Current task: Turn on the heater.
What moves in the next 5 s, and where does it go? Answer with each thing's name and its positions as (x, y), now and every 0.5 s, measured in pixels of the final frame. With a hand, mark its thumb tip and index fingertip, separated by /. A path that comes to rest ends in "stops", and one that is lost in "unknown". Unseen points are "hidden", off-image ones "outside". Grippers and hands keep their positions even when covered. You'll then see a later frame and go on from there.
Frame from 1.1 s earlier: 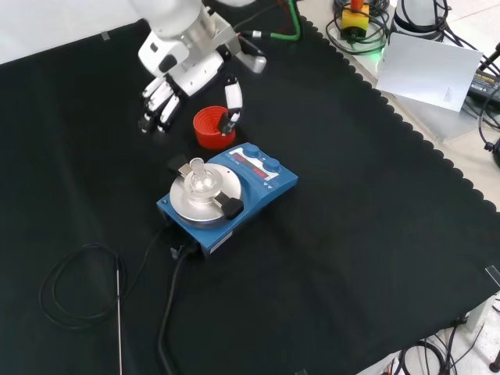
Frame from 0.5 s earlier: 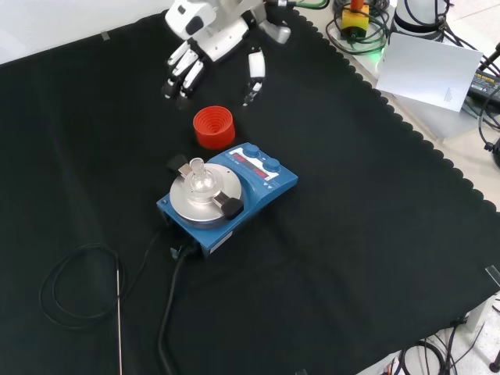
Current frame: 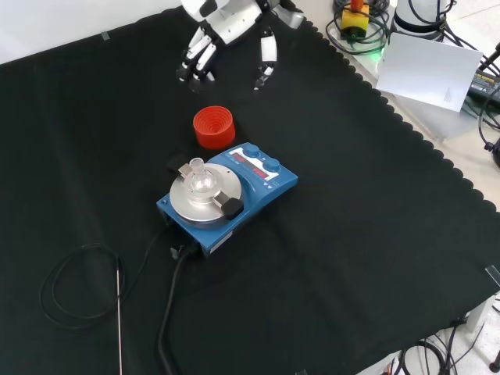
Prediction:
white five-fingered robot hand: (256, 89)/(195, 87) (281, 89)/(225, 90) (287, 95)/(237, 100) (290, 100)/(247, 112) (289, 100)/(253, 118) (288, 101)/(259, 123) (290, 106)/(262, 128) (293, 112)/(266, 136) (298, 121)/(272, 146) (300, 130)/(275, 155) (297, 133)/(273, 161)

